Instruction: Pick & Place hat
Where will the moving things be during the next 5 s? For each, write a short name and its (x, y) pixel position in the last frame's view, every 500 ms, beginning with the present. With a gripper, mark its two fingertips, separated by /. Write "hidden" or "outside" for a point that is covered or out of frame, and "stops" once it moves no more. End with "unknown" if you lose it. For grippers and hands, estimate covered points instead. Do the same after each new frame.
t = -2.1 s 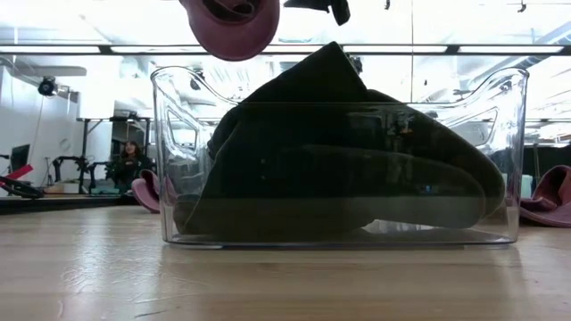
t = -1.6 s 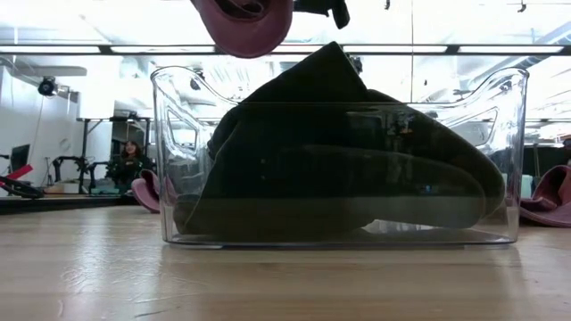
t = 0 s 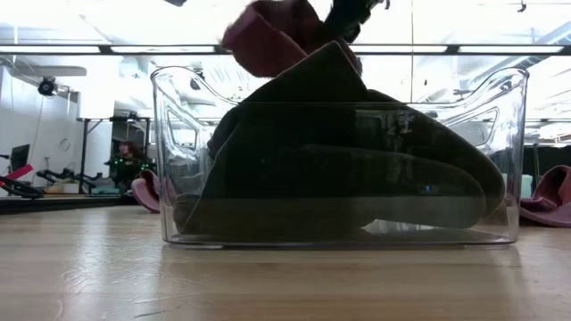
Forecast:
maroon baseball cap: (289, 43) (284, 91) hidden hidden hidden hidden hidden hidden hidden hidden hidden
robot's left gripper: (179, 2)/outside (174, 15)/(177, 11) (169, 30)/(172, 28) (168, 33)/(171, 30) (168, 33)/(171, 30) (168, 33)/(171, 30) (169, 32)/(172, 30) (168, 33)/(171, 30) stops
robot's right gripper: (315, 42)/(315, 42) (306, 85)/(305, 85) (300, 111)/(300, 111) (305, 121)/(305, 121) (304, 122)/(303, 122) (315, 128)/(312, 132) (319, 128)/(315, 132) (326, 122)/(323, 126) (371, 104)/(370, 111) (439, 111)/(441, 118) (512, 111)/(525, 115)

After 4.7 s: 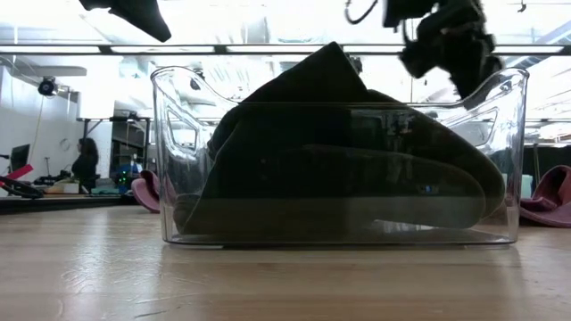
maroon baseball cap: (551, 199) (551, 199) (551, 199) (551, 199) (551, 199) (544, 200) (538, 202) (538, 202) (535, 202) (526, 201) (519, 192)
robot's right gripper: (468, 107)/(474, 113) (557, 121)/outside outside outside outside outside outside outside (568, 198)/outside (537, 205)/(563, 209) (529, 198)/(530, 198)

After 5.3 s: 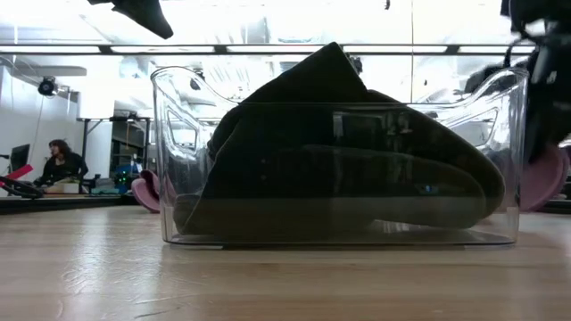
maroon baseball cap: (517, 178) (454, 77) (404, 35) (359, 19) (319, 46) (301, 71) (302, 103) hidden hidden hidden hidden
robot's left gripper: (167, 33)/(170, 31) (170, 30)/(173, 28) (179, 23)/(183, 20) (179, 24)/(183, 21) (178, 25)/(182, 21) (178, 25)/(182, 21) (176, 34)/(181, 30) (172, 50)/(176, 47) (174, 43)/(178, 41) stops
robot's right gripper: (532, 163)/(533, 163) (493, 62)/(494, 62) (454, 7)/(454, 7) (394, 10)/(394, 10) (351, 36)/(351, 36) (334, 64)/(334, 64) (329, 96)/(329, 96) (327, 125)/(327, 125) (322, 141)/(322, 142) (330, 147)/(330, 148) (337, 136)/(337, 138)

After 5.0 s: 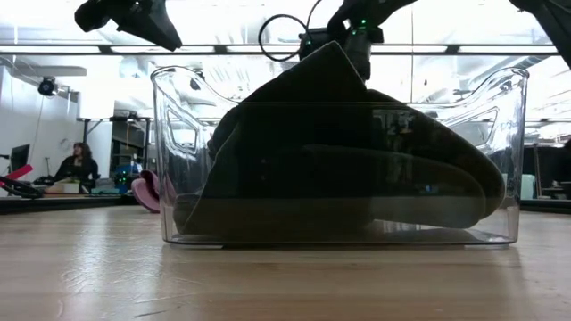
robot's left gripper: (174, 43)/(178, 41) (173, 46)/(177, 44) (173, 46)/(177, 44) (173, 46)/(177, 44) (175, 45)/(179, 42) (175, 45)/(180, 42) (175, 45)/(180, 42) (175, 45)/(179, 43) (174, 103)/(178, 102) (203, 131)/(207, 128) (211, 137)/(215, 134)
robot's right gripper: (337, 136)/(337, 138) (365, 145)/(364, 146) (377, 152)/(377, 154) (381, 104)/(380, 106) (394, 148)/(395, 148) (386, 154)/(387, 154) (378, 151)/(379, 151) (372, 141)/(373, 142) (369, 47)/(370, 49) (394, 14)/(394, 16) (388, 23)/(388, 25)

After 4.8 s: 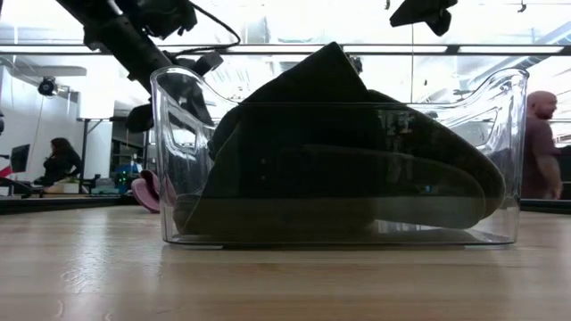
robot's left gripper: (210, 128)/(214, 125) (211, 140)/(215, 137) (216, 139)/(220, 135) (216, 136)/(221, 131) (214, 132)/(218, 127) (213, 131)/(217, 126) (199, 142)/(204, 138) (190, 146)/(195, 142) (162, 137)/(167, 134) (141, 154)/(147, 153) (140, 150)/(145, 149)
robot's right gripper: (390, 22)/(390, 24) (388, 21)/(388, 23) (388, 21)/(388, 23) (388, 21)/(388, 23) (397, 35)/(398, 37) (410, 114)/(411, 116) (402, 149)/(403, 150) (387, 155)/(389, 156) (410, 146)/(412, 147) (411, 75)/(413, 77) (413, 76)/(414, 78)

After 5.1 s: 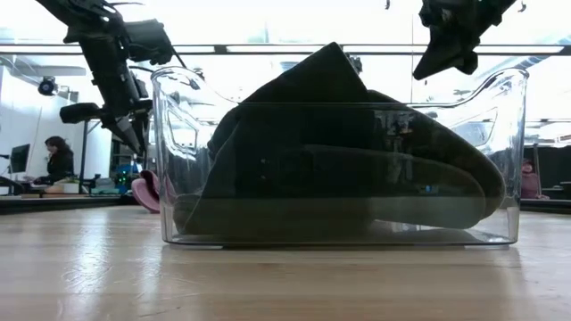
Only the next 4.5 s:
maroon baseball cap: (160, 192) (160, 192) (160, 192) (160, 192) (160, 192) (160, 192) (158, 192) (154, 192) (163, 167) (192, 106)
robot's left gripper: (139, 150)/(145, 149) (139, 150)/(145, 149) (140, 150)/(147, 149) (132, 156)/(154, 152) (138, 163)/(158, 162) (130, 179)/(151, 177) (142, 194)/(163, 191) (144, 204)/(146, 204) (145, 169)/(145, 169) (164, 98)/(164, 98)
robot's right gripper: (414, 77)/(414, 78) (413, 72)/(413, 74) (418, 76)/(418, 78) (418, 76)/(418, 78) (418, 76)/(418, 79) (418, 76)/(418, 79) (418, 76)/(418, 79) (418, 76)/(418, 79) (418, 76)/(418, 79) (383, 28)/(382, 32)

